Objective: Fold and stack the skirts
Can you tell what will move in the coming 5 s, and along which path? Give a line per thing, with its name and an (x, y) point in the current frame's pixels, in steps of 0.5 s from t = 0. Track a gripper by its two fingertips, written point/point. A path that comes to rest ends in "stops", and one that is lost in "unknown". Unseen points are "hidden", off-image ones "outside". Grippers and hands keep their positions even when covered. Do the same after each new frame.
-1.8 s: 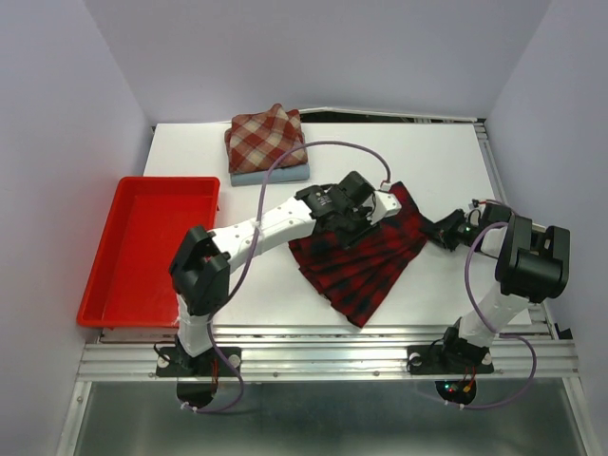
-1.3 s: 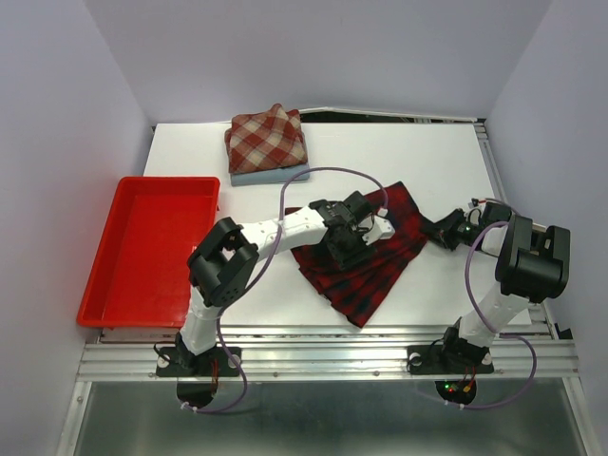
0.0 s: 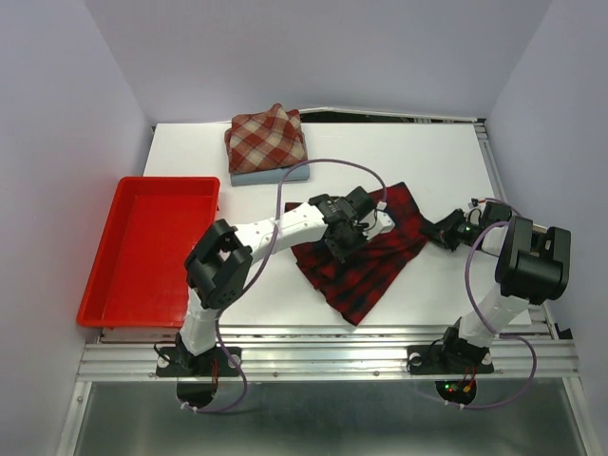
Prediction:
red and navy plaid skirt: (357, 247) (354, 250) (356, 253) (358, 255) (361, 255) (363, 240) (364, 237) (363, 235) (364, 226) (368, 216) (369, 227)
robot's left gripper: (345, 259)/(345, 259) (364, 280)/(364, 280) (371, 306)/(372, 308) (346, 230)/(358, 248) (340, 256)/(347, 263) (336, 230)/(339, 242) (334, 202)/(341, 222) (326, 292)/(327, 301) (323, 273)/(326, 276) (319, 269)/(321, 273) (312, 263)/(315, 267)
robot's right gripper: (421, 231)/(422, 233) (421, 233)/(422, 235) (420, 235)/(421, 237) (422, 235)/(423, 237) (432, 216)/(453, 226) (411, 174)/(425, 173) (385, 188)/(392, 186) (402, 240)/(404, 239) (403, 232)/(408, 230) (387, 166)/(400, 162) (397, 220)/(401, 219)

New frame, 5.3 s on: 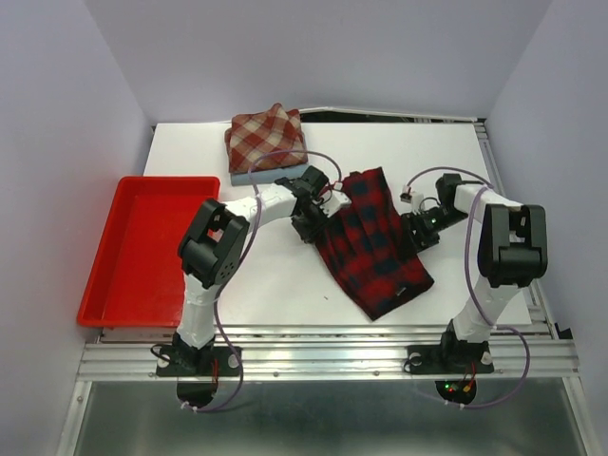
red and navy plaid skirt: (371, 243) (369, 236) (366, 229) (363, 221) (361, 214) (361, 213) (360, 217) (360, 218) (361, 224) (359, 236) (359, 242)
robot's left gripper: (309, 237)/(312, 242) (304, 192)/(316, 203) (273, 157)/(298, 178) (287, 198)/(306, 220) (318, 256)/(318, 289) (327, 257)/(317, 284) (343, 250)/(333, 274) (360, 250)/(352, 273) (352, 279)/(352, 281) (353, 298)/(352, 301) (364, 302)/(363, 305)
robot's right gripper: (398, 258)/(409, 254) (394, 250)/(404, 249) (367, 236)/(370, 235) (341, 278)/(343, 280) (338, 253)/(342, 255) (345, 247)/(350, 245) (344, 257)/(347, 257) (343, 258)/(346, 258) (337, 222)/(345, 221) (360, 180)/(371, 177) (355, 210)/(358, 209)

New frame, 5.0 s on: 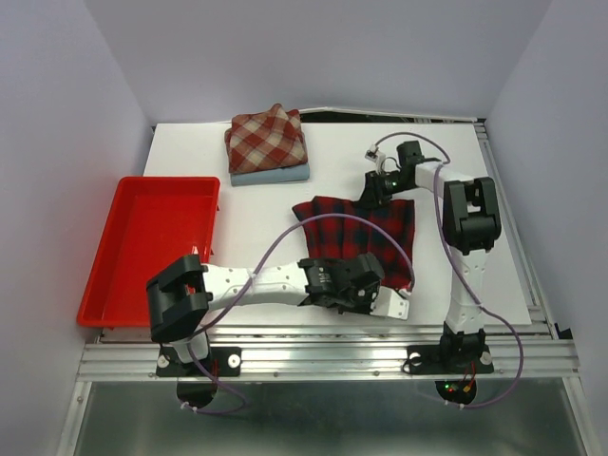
red and navy plaid skirt: (359, 242) (356, 260) (351, 265) (350, 264) (349, 263) (349, 258) (350, 254) (350, 253) (349, 238) (348, 219) (348, 219)
robot's left gripper: (364, 302)/(363, 305) (371, 258)/(371, 260) (353, 243)/(353, 245) (351, 231)/(352, 233) (346, 235)/(346, 237) (350, 234)/(350, 237) (346, 195)/(352, 213) (332, 244)/(343, 254) (329, 236)/(340, 236) (305, 193)/(328, 198) (267, 254)/(290, 245)
robot's right gripper: (355, 210)/(358, 209) (348, 234)/(350, 233) (344, 245)/(346, 243) (343, 246)/(344, 245) (345, 243)/(347, 242) (376, 183)/(385, 183) (406, 161)/(415, 161) (359, 243)/(366, 246) (360, 248)/(368, 252) (364, 205)/(383, 209) (388, 233)/(414, 245)

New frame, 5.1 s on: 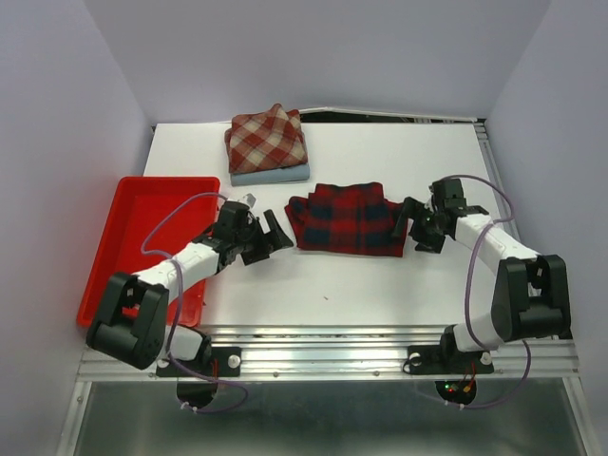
red and navy plaid skirt: (348, 219) (347, 217) (345, 211) (343, 208) (342, 209) (341, 176) (315, 109) (279, 93) (273, 114) (269, 126) (268, 126)
robot's left gripper: (269, 254)/(292, 243) (292, 239)/(313, 227) (299, 232)/(318, 221) (303, 229)/(311, 224) (308, 223)/(310, 223) (312, 188)/(314, 189) (286, 122)/(288, 123) (242, 107)/(244, 107) (233, 147)/(234, 147) (232, 143)/(234, 143) (232, 139)/(234, 139)
robot's right gripper: (388, 235)/(414, 247) (383, 228)/(406, 239) (379, 218)/(401, 228) (374, 215)/(384, 221) (380, 220)/(380, 220) (384, 187)/(384, 187) (368, 115)/(368, 115) (316, 100)/(316, 100) (300, 137)/(300, 137) stops

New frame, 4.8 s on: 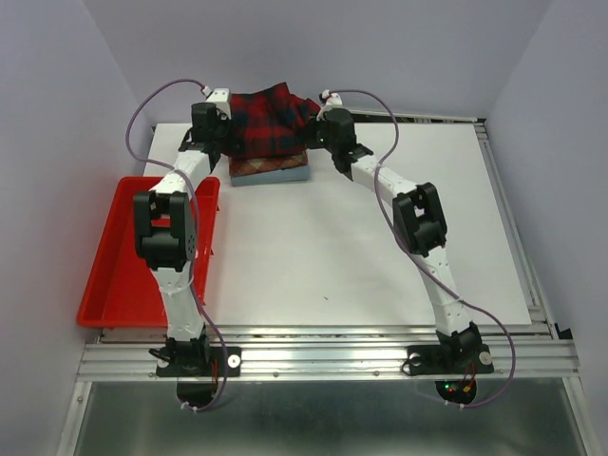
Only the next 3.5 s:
red and navy plaid skirt: (268, 123) (267, 131) stops
robot's left gripper: (232, 138)/(233, 138) (225, 147)/(240, 147) (197, 125)/(226, 124) (247, 81)/(247, 81) (286, 111)/(286, 111) (284, 116)/(292, 116) (235, 49)/(269, 56) (239, 183)/(265, 195)
robot's right gripper: (302, 130)/(303, 130) (299, 136)/(312, 136) (305, 125)/(331, 123) (327, 101)/(354, 99) (376, 108)/(403, 111) (376, 114)/(403, 117) (405, 112)/(439, 110) (389, 219)/(416, 214)

